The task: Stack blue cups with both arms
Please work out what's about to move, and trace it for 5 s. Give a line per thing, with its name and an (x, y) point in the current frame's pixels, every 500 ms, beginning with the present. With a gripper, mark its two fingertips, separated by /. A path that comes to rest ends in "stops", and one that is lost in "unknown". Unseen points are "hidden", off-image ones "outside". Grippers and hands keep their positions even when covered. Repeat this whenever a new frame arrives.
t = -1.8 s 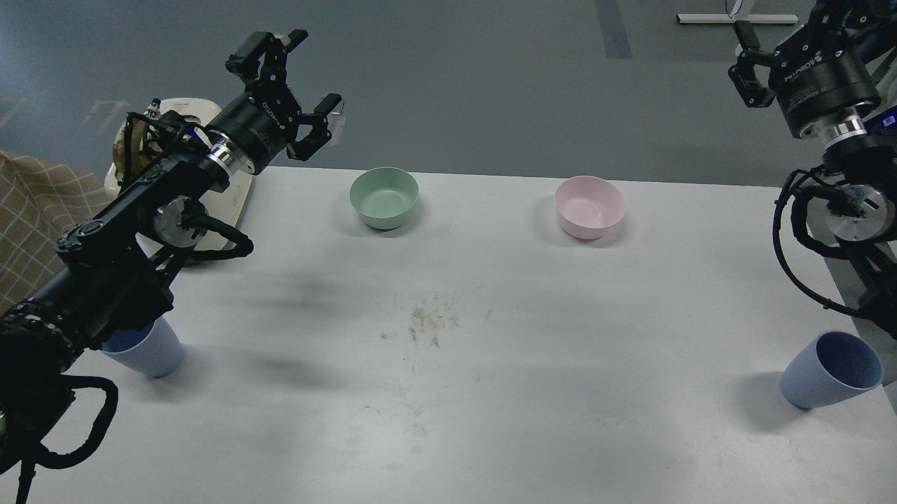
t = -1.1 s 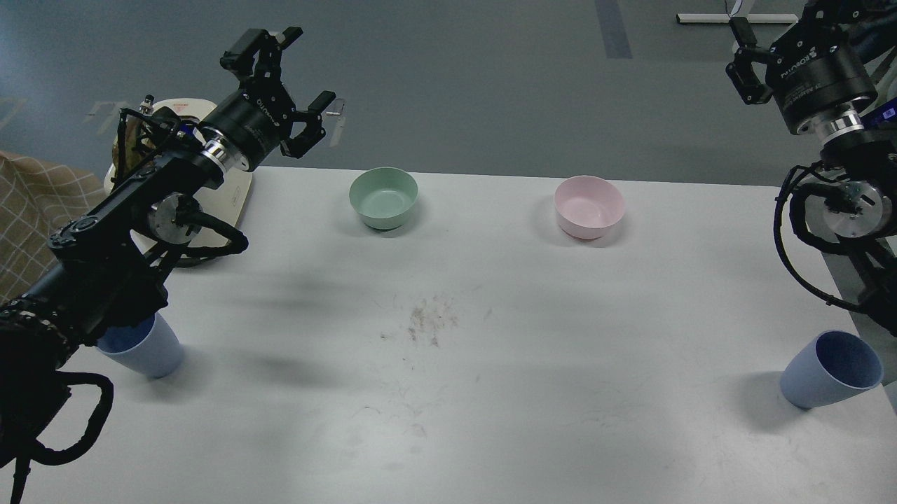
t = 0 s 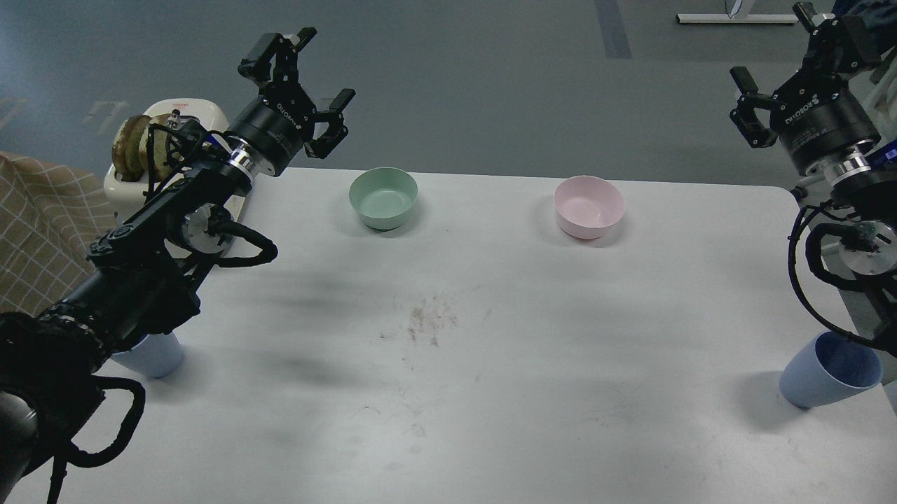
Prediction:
blue cup: (139, 339) (139, 339) (139, 339) (139, 339) (139, 339) (139, 339) (139, 339) (139, 339) (140, 339) (139, 330) (168, 256)
robot's left gripper: (315, 30)/(353, 86) (320, 25)/(358, 82) (330, 29)/(366, 85) (346, 12)/(370, 73) (279, 60)/(268, 95) (160, 185)/(118, 185) (131, 288)/(82, 278) (131, 311)/(82, 300) (125, 323)/(102, 319) (109, 317)/(109, 317) (129, 242)/(129, 242)
robot's right gripper: (805, 4)/(742, 63) (805, 3)/(742, 62) (803, 11)/(739, 69) (809, 14)/(746, 72) (810, 13)/(746, 71) (810, 17)/(747, 75) (808, 26)/(746, 82) (809, 28)/(747, 85) (813, 33)/(751, 89) (811, 35)/(750, 91) outside/(753, 60)

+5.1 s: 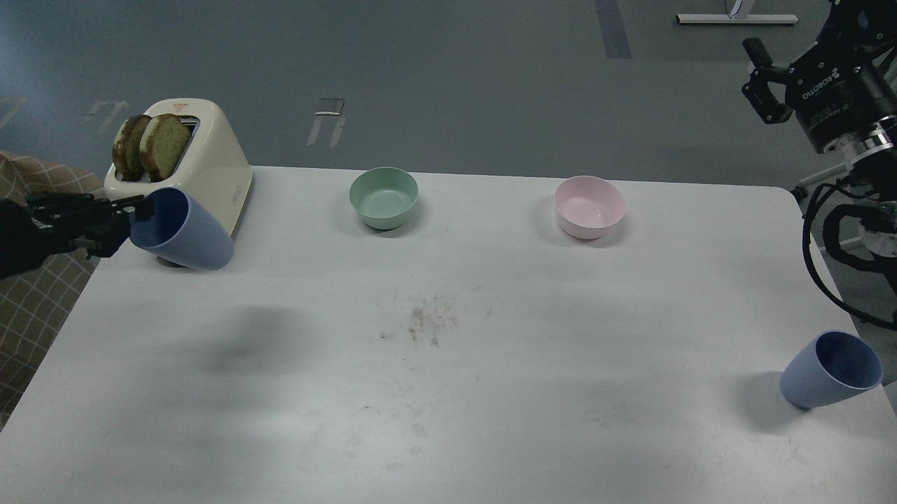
blue cup: (181, 228) (360, 224) (488, 291) (491, 304) (484, 310) stops
robot's left gripper: (149, 213)/(149, 213) (354, 197)/(354, 197) (488, 260)/(488, 260) (494, 271)/(494, 271) (484, 281)/(484, 281) (486, 301)/(468, 253) (508, 80)/(466, 65) outside outside/(412, 32) outside/(415, 50) outside/(416, 53)
robot's right gripper: outside/(755, 35) outside outside outside outside outside outside outside outside (882, 336)/outside (842, 353)/(888, 362)

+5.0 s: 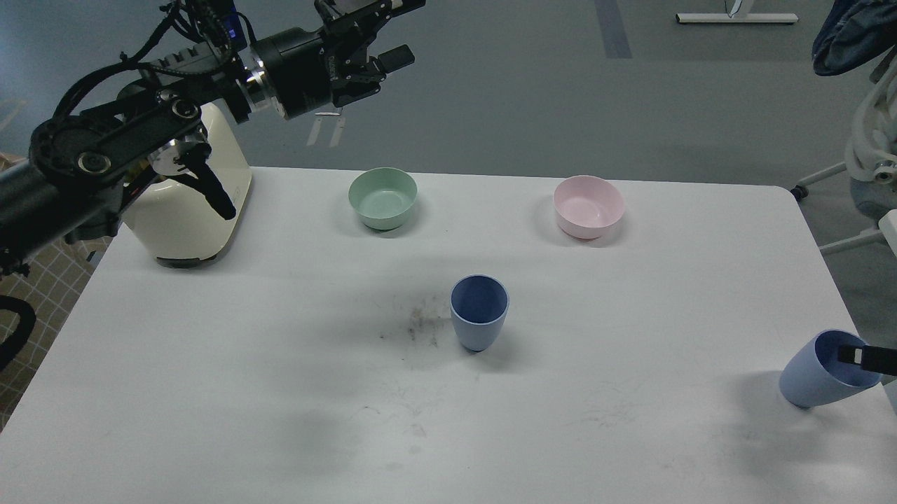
blue cup: (830, 370) (821, 370) (791, 354) (677, 285) (563, 216) (505, 237) (492, 267) (486, 267) (489, 267) (485, 292) (483, 293)
robot's left gripper: outside/(415, 54) (420, 3)/(412, 58) (419, 5)/(411, 59) (420, 4)/(412, 59) (414, 3)/(407, 57) (414, 4)/(407, 58) (414, 5)/(406, 59) (415, 4)/(407, 58) (414, 7)/(406, 60) (413, 7)/(405, 61) (399, 3)/(392, 57)
robot's right gripper: (841, 354)/(887, 363) (832, 364)/(846, 367) (841, 359)/(841, 359) (805, 219)/(805, 219) (600, 137)/(600, 137) (505, 220)/(505, 220) (498, 246)/(498, 246) (496, 243)/(496, 243) (494, 245)/(496, 243) (488, 254)/(505, 236) (510, 130)/(558, 113)

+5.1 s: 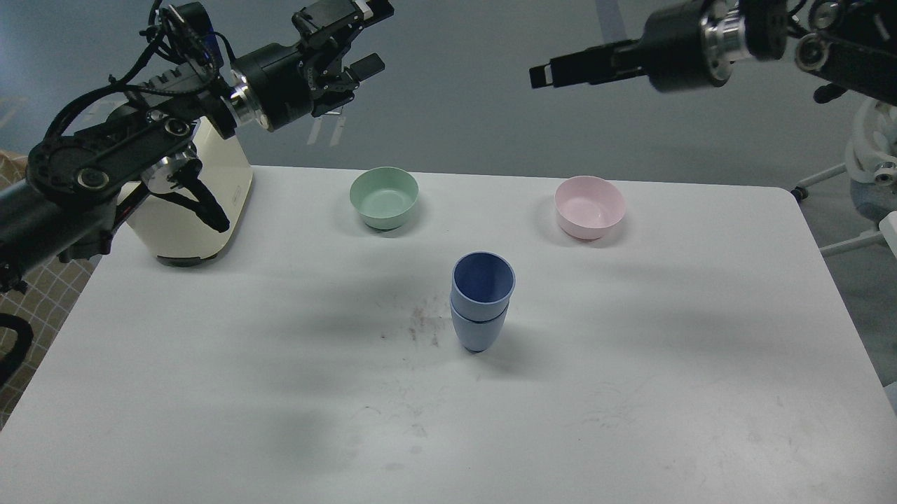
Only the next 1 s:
robot's left gripper: (392, 7)/(385, 60) (370, 9)/(371, 63) (345, 60)/(364, 113)
robot's right gripper: (535, 79)/(584, 75) outside (725, 2)/(685, 61)

